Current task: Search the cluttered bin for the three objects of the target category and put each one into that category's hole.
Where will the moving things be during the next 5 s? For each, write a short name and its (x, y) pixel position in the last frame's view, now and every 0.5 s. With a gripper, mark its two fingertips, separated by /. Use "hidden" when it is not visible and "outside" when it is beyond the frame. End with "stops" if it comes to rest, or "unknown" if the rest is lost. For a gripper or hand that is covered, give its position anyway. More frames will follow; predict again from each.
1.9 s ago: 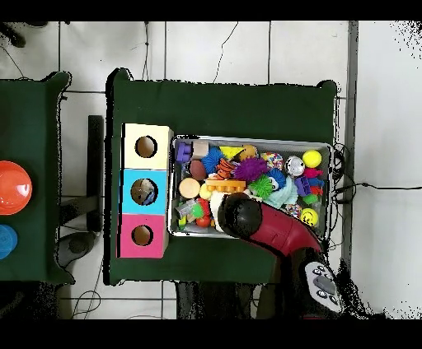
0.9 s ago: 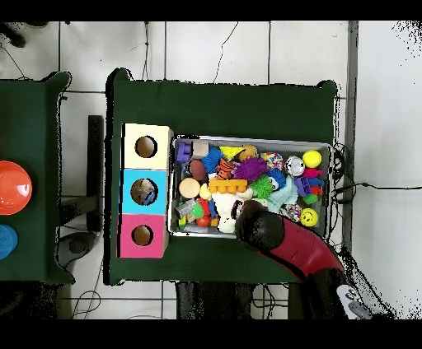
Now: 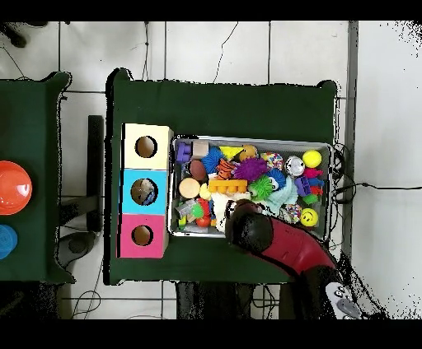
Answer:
cream cloth: (229, 210) (229, 210) (229, 210) (229, 210) (228, 210) (227, 210) (226, 210) (224, 210) (209, 219) (185, 234) (182, 238)
light blue cloth: (280, 196) (280, 196) (280, 196) (280, 196) (278, 198) (277, 199) (275, 200) (270, 202) (254, 210) (232, 219) (222, 223)
orange bowl: (5, 188) (5, 188) (5, 188) (3, 157) (1, 140) (1, 136) stops
blue plastic cup: (3, 242) (3, 242) (3, 242) (3, 242) (3, 242) (3, 242) (3, 211) (10, 200) (10, 198) (1, 181) (1, 181)
robot gripper: (229, 211)/(251, 205) (220, 211)/(241, 206) (235, 211)/(256, 207) (247, 213)/(267, 211) (242, 211)/(257, 211) (237, 210)/(246, 211) (234, 211)/(241, 213) (227, 214)/(234, 215) (208, 223)/(215, 224) (185, 235)/(193, 236) (183, 236)/(190, 237)

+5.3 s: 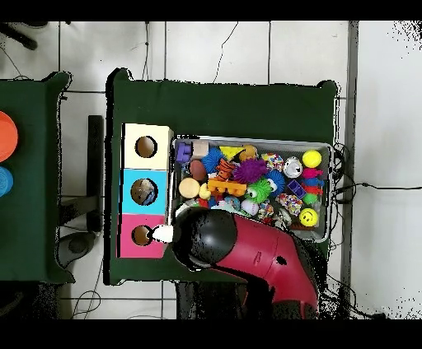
cream cloth: (185, 238) (182, 224) (188, 219) (203, 222) (219, 227) (221, 227) hidden (232, 240) (234, 284) (242, 299) (252, 294)
light blue cloth: (218, 227) hidden hidden hidden hidden hidden hidden (266, 229) (266, 272) (271, 286) (281, 281)
robot gripper: (186, 234)/(193, 235) (181, 219)/(189, 220) (186, 215)/(194, 216) (200, 217)/(208, 218) (216, 221)/(225, 222) (218, 219)/(227, 221) (222, 224)/(231, 225) (233, 254)/(243, 255) (237, 302)/(247, 302) outside outside

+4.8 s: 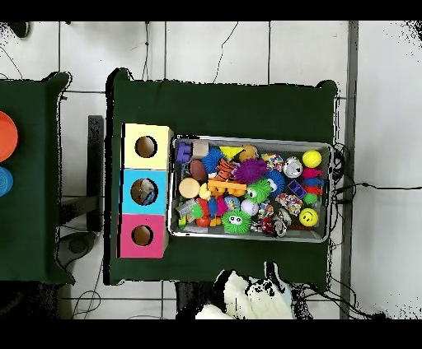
cream cloth: (247, 304) (258, 280) (280, 229) (257, 208) (258, 191) (313, 188) (303, 194) (287, 195) (280, 196) stops
light blue cloth: (275, 291) (289, 265) (309, 219) (280, 199) (274, 183) (282, 184) (290, 184) (296, 187) stops
robot gripper: outside (270, 302)/(280, 300) (288, 246)/(296, 244) (264, 214)/(272, 212) (266, 195)/(273, 192) (318, 196)/(325, 194) (309, 204)/(315, 202) (288, 204)/(294, 201) (275, 205)/(281, 202) (272, 207)/(280, 203) (272, 205)/(286, 199)

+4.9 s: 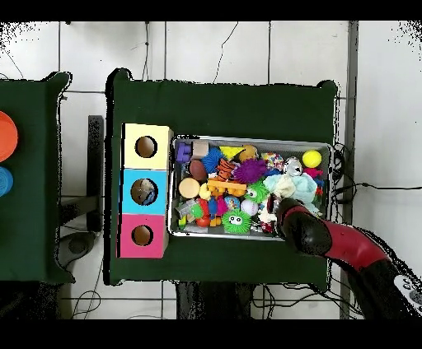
cream cloth: (278, 196) (281, 194) (284, 196) (285, 197) (285, 198) (285, 198) (285, 198) (285, 198) (285, 198) (286, 198) (288, 197)
green spiky ball with eyes: (237, 221) (237, 221) (237, 221) (237, 221) (237, 221) (237, 221) (237, 221) (235, 220) (234, 219) (238, 215) (242, 211)
robot gripper: (272, 206)/(284, 201) (272, 203)/(291, 196) (257, 201)/(277, 195) (235, 211)/(255, 208) (227, 217)/(248, 218) (221, 223)/(242, 227) (218, 220)/(238, 224) (217, 221)/(237, 223) (214, 224)/(233, 222) (222, 222)/(241, 216) (228, 218)/(247, 211)

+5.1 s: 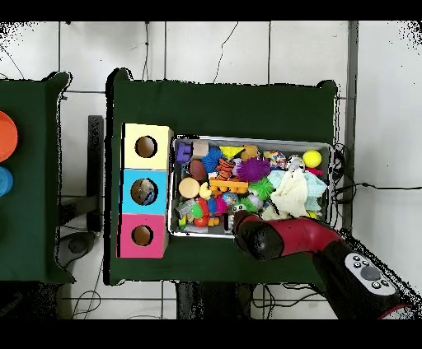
purple spiky ball: (254, 169) (255, 169) (255, 172) (253, 173) (253, 173) (253, 173) (255, 174) (257, 177) (259, 181) (259, 188) (256, 194)
green spiky ball with eyes: (243, 210) (243, 210) (239, 217) (240, 217) (240, 217) (240, 217) (240, 217) (240, 217) (239, 217) (237, 217) (233, 218)
robot gripper: (228, 217)/(248, 210) (229, 213)/(249, 206) (244, 194)/(266, 188) (265, 165)/(290, 162) (265, 155)/(288, 150) (257, 161)/(280, 158) (255, 173)/(274, 171) (257, 181)/(274, 178) (261, 188)/(275, 185) (257, 202)/(269, 199) (248, 212)/(261, 209)

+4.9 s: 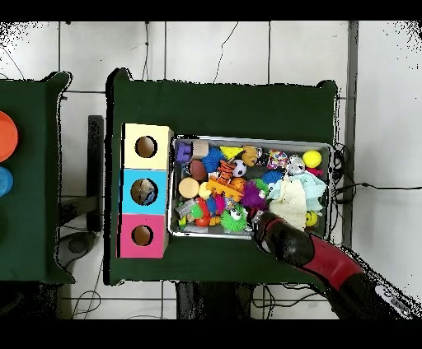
purple spiky ball: (256, 194) (255, 196) (252, 198) stops
green spiky ball with eyes: (234, 218) (232, 219) (228, 219) (223, 219) (218, 219) (216, 221) (216, 221) (217, 220) (219, 220) (220, 220) (223, 219)
robot gripper: (249, 211)/(262, 207) (246, 214)/(259, 211) (239, 214)/(252, 211) (222, 215)/(235, 211) (192, 220)/(205, 214) (175, 224)/(187, 218) (176, 225)/(188, 218) (181, 224)/(192, 217) (185, 224)/(195, 216) (187, 223)/(197, 215) (193, 223)/(203, 214)

